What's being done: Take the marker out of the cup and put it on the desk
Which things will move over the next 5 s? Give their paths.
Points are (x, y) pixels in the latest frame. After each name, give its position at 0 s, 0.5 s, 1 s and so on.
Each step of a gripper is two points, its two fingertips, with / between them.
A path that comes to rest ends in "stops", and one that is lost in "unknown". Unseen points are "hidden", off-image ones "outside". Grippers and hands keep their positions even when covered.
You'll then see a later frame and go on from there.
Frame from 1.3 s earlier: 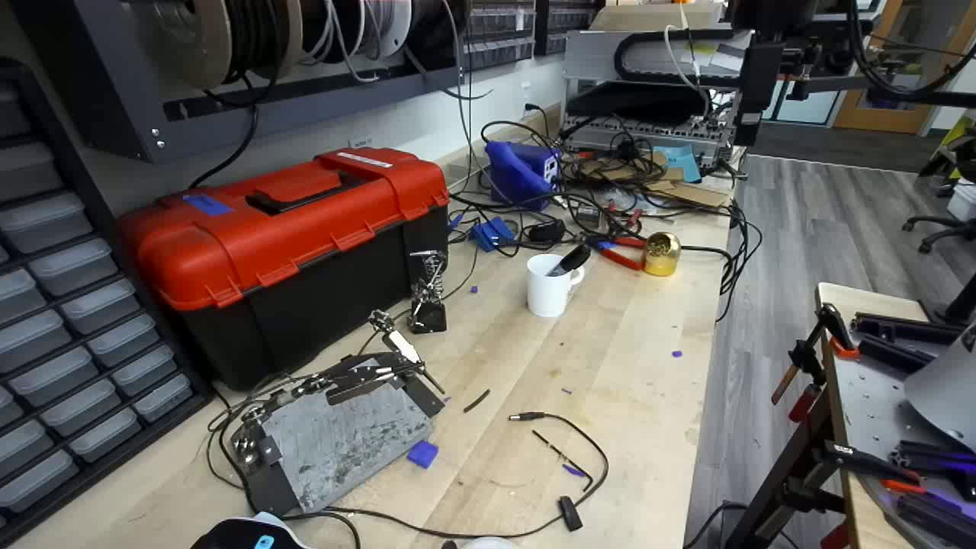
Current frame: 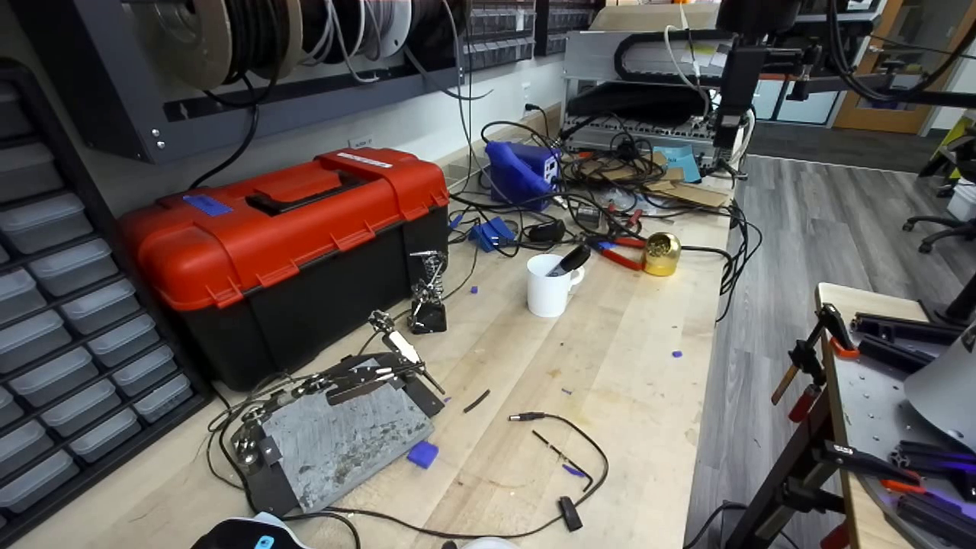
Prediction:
gripper: (722, 127)/(722, 145) (672, 162)/(671, 184) (630, 207)/(627, 233) (599, 215)/(594, 241) (588, 228)/(583, 254) (589, 235)/(584, 261) (591, 240)/(588, 265) (594, 249)/(592, 275) (591, 247)/(589, 273) (589, 251)/(588, 277) (575, 252)/(573, 277)

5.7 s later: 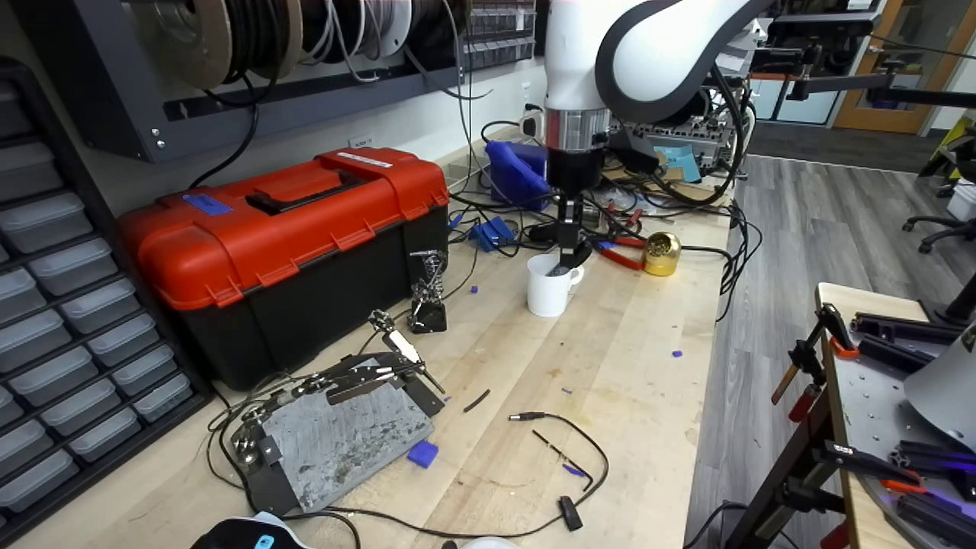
gray marker with black cap: (561, 270) (558, 265) (552, 255) (546, 224) (551, 197) (578, 188) (607, 196) (608, 213) (611, 215) (618, 222) (627, 243)
white mug: (551, 285) (546, 285) (540, 287) (533, 287) stops
gripper: (567, 256)/(566, 264) (563, 254)/(562, 261) (558, 243)/(557, 250) (555, 207)/(555, 214) (560, 175)/(560, 182) (586, 164)/(586, 171) (623, 179)/(622, 188) (622, 203)/(621, 212) (614, 195)/(611, 203) (632, 213)/(629, 221) (641, 234)/(637, 243)

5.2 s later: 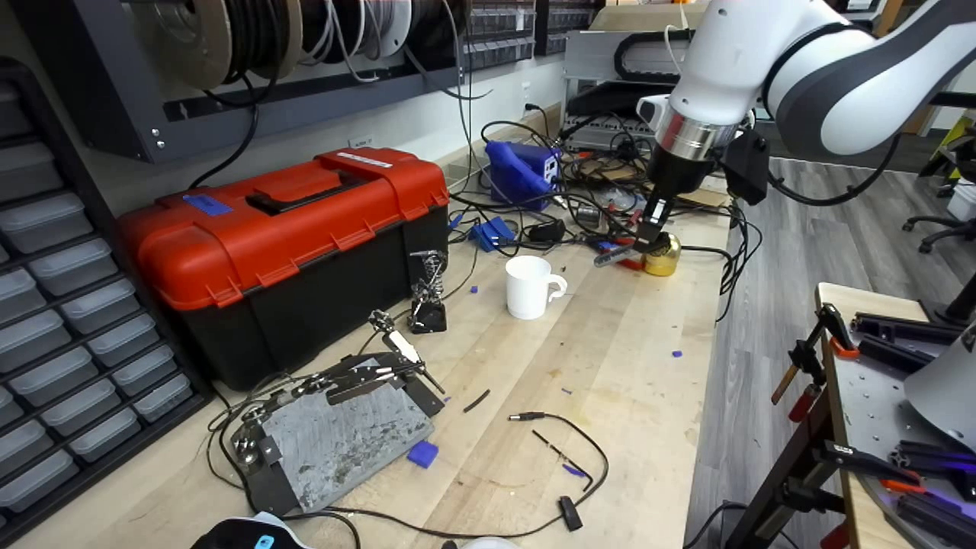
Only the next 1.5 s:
gray marker with black cap: (631, 252) (621, 264) (620, 295) (610, 305)
gripper: (641, 239)/(638, 247) (631, 255)/(627, 263) (628, 247)/(620, 269) (630, 237)/(615, 267)

